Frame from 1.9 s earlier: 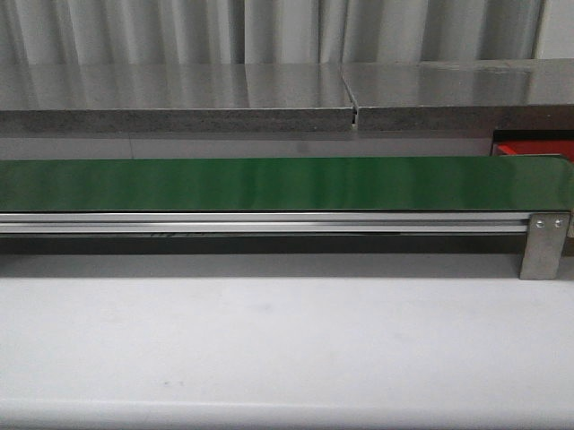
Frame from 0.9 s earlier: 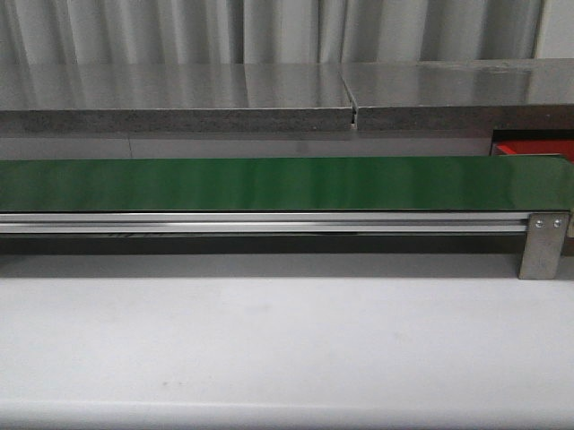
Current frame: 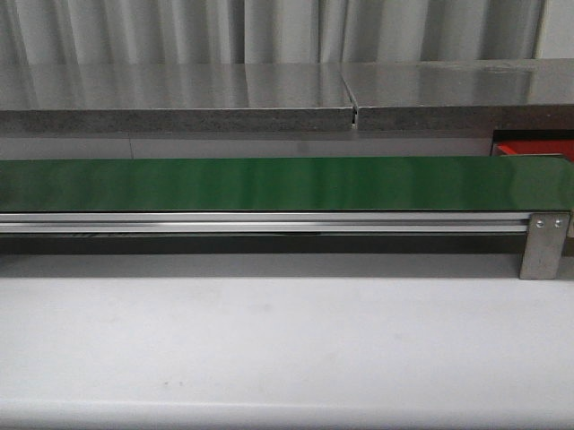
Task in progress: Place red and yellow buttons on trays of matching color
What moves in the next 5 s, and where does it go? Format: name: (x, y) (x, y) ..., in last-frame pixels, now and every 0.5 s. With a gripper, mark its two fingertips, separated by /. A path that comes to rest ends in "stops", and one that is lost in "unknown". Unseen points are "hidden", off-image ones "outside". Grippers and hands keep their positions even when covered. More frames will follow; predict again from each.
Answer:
red push button: hidden hidden hidden hidden (6, 159) (18, 159) (35, 159) (53, 159) (74, 159) (93, 159) (114, 159)

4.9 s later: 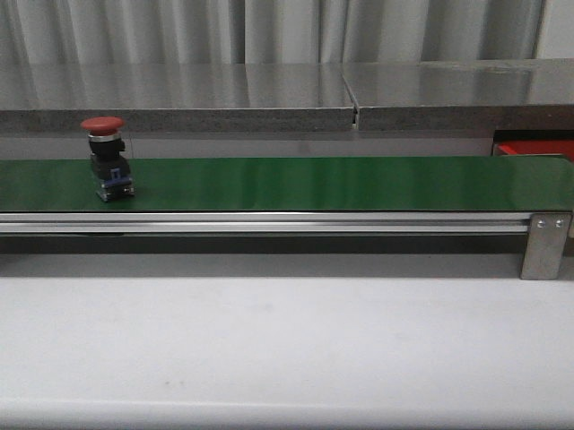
red push button: (109, 159) (135, 159) (152, 159) (171, 159) (190, 159) (209, 159) (226, 159) (246, 159) (266, 159) (286, 159) (306, 159)
yellow push button: hidden hidden hidden hidden hidden hidden hidden (2, 165) (7, 161) (15, 156) (29, 153)
robot's right gripper: outside outside outside outside outside outside outside outside outside outside (508, 51)/(564, 54)

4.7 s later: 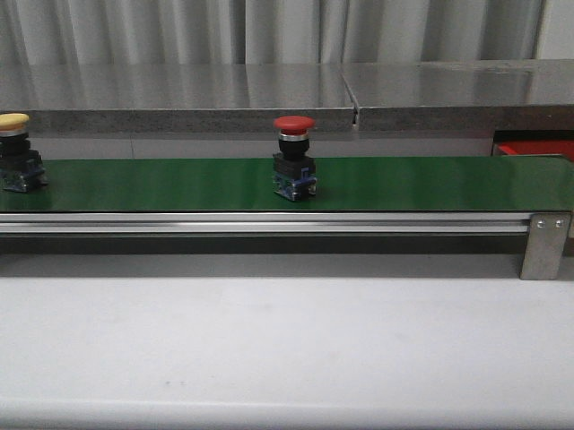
red push button: (294, 159) (314, 159) (334, 159) (432, 98) (531, 37) hidden hidden hidden hidden hidden hidden
yellow push button: (19, 153) (35, 153) (52, 152) (68, 152) (84, 152) (101, 152) (119, 152) (138, 152) (158, 152) (178, 152) (196, 152)
robot's right gripper: outside (432, 100)/(482, 98) (336, 131)/(380, 127) (329, 143)/(355, 140) (434, 9)/(460, 8) outside outside outside outside outside outside

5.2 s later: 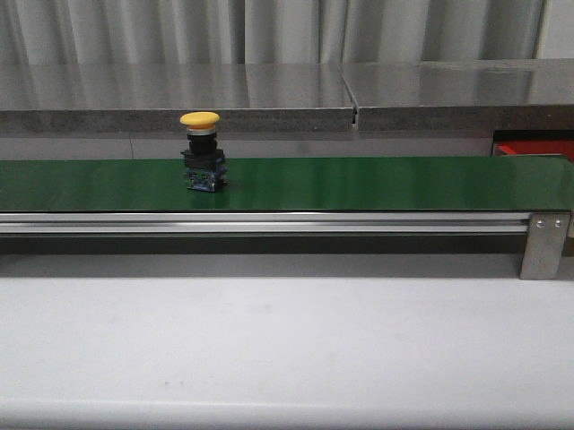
yellow push button: (203, 152) (220, 152) (238, 152) (256, 152) (275, 151) (292, 150) (309, 150) (327, 149) (344, 146) (414, 94) (506, 24)
robot's right gripper: outside outside (468, 39)/(501, 43) (340, 109)/(378, 99) (282, 107)/(321, 100) (268, 115)/(308, 110) (270, 114)/(310, 110) (297, 124)/(338, 115) (327, 125)/(353, 117) (375, 61)/(402, 56) outside

